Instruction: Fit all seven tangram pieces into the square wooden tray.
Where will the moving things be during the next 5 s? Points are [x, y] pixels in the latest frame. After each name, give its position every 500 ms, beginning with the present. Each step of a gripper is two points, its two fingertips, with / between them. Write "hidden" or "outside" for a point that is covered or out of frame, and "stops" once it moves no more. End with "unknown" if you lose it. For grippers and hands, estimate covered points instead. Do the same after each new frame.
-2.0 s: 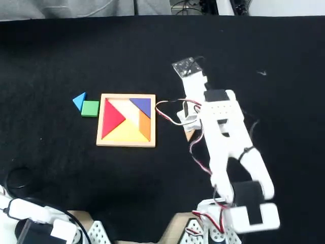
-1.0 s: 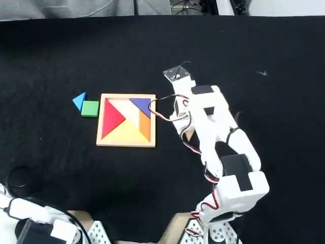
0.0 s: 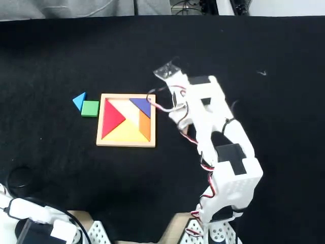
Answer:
tan small triangle: [185, 126] hidden hidden hidden hidden hidden [135, 119] stops
left gripper: outside outside outside outside outside outside outside outside [40, 141]/[54, 138] [60, 124]/[78, 122] [80, 107]/[102, 107]
right gripper: [180, 128]/[190, 124] [152, 112]/[158, 105] [134, 125]/[138, 115] [132, 126]/[137, 116] [133, 124]/[139, 115] [133, 123]/[141, 115] [132, 123]/[141, 115] [133, 113]/[143, 106] [160, 121]/[173, 116] [176, 134]/[190, 129] [176, 137]/[189, 132]

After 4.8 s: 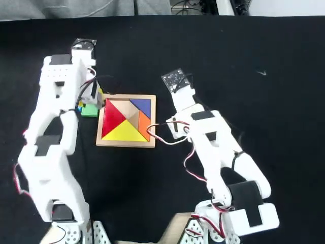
green square: [90, 108] [90, 109] [89, 109] [87, 109] [84, 107] [87, 106] [90, 107] [94, 108] [95, 110] hidden hidden
left gripper: [80, 106]/[102, 106] [79, 108]/[101, 108] [79, 110]/[100, 111] [77, 110]/[96, 113] [74, 106]/[92, 108] [78, 103]/[93, 105] [83, 102]/[96, 104] [88, 106]/[101, 113] [89, 108]/[101, 116] [85, 101]/[96, 108] [121, 104]/[132, 111]
right gripper: [176, 137]/[189, 132] [176, 138]/[189, 133] [176, 138]/[189, 133] [176, 138]/[189, 133] [176, 138]/[189, 133] [176, 139]/[189, 133] [176, 139]/[189, 134] [176, 139]/[189, 134] [176, 139]/[189, 134] [176, 139]/[189, 134] [183, 136]/[197, 132]

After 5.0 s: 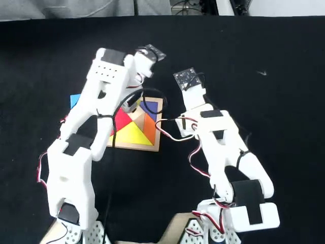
tan small triangle: [140, 122] [140, 122] [143, 125] [146, 128] [147, 129] [147, 130] [147, 130] [145, 128] [144, 126] stops
square wooden tray: [132, 123] [132, 123] [135, 126] [138, 129] [138, 130] [139, 131] [139, 131] [137, 129] stops
left gripper: [121, 104]/[132, 111] [129, 111]/[141, 119] [129, 113]/[141, 121] [129, 105]/[143, 113] [128, 106]/[140, 114] [127, 107]/[137, 114] [125, 105]/[135, 111] [113, 99]/[124, 105] [102, 93]/[113, 99] [57, 91]/[69, 95] [63, 91]/[75, 95]

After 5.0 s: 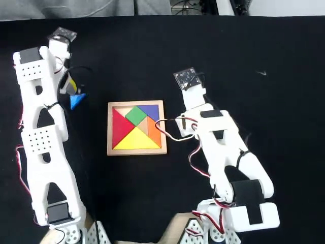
blue small triangle: [76, 100] [78, 104] [77, 111] [69, 123] [70, 121] [71, 120] [71, 120] [73, 121] [79, 122] [82, 118] [82, 117]
left gripper: [63, 91]/[75, 95] [69, 99]/[81, 103] [71, 109]/[83, 113] [61, 122]/[74, 123] [62, 130]/[82, 118] [62, 132]/[83, 112] [61, 131]/[78, 112] [62, 128]/[79, 114] [69, 123]/[90, 115] [72, 113]/[97, 109] [71, 118]/[94, 110]

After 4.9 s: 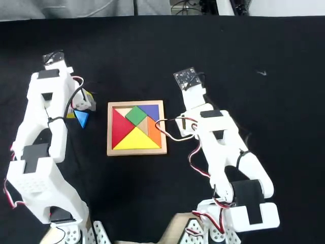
blue small triangle: [82, 117] [82, 117] [82, 116] [81, 117] [80, 119] [77, 120] [73, 120] stops
left gripper: [70, 118]/[94, 110] [72, 119]/[94, 112] [75, 121]/[93, 114] [76, 121]/[91, 115] [77, 122]/[90, 117] [76, 123]/[87, 119] [68, 124]/[81, 118] [65, 124]/[85, 112] [65, 126]/[84, 114] [68, 127]/[85, 114] [67, 122]/[84, 108]

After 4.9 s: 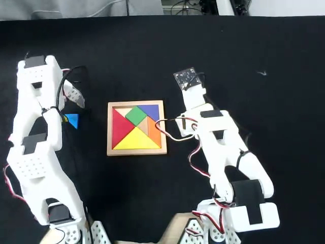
blue small triangle: [73, 119] [74, 119] [74, 119] [75, 119] [76, 119] [77, 118] [77, 118] [78, 119] [79, 118] stops
left gripper: [67, 121]/[84, 108] [68, 124]/[85, 110] [70, 126]/[87, 112] [68, 125]/[84, 111] [68, 123]/[84, 109] [71, 122]/[88, 108] [72, 120]/[88, 106] [75, 120]/[92, 107] [75, 120]/[94, 108] [76, 119]/[96, 108] [77, 119]/[97, 109]

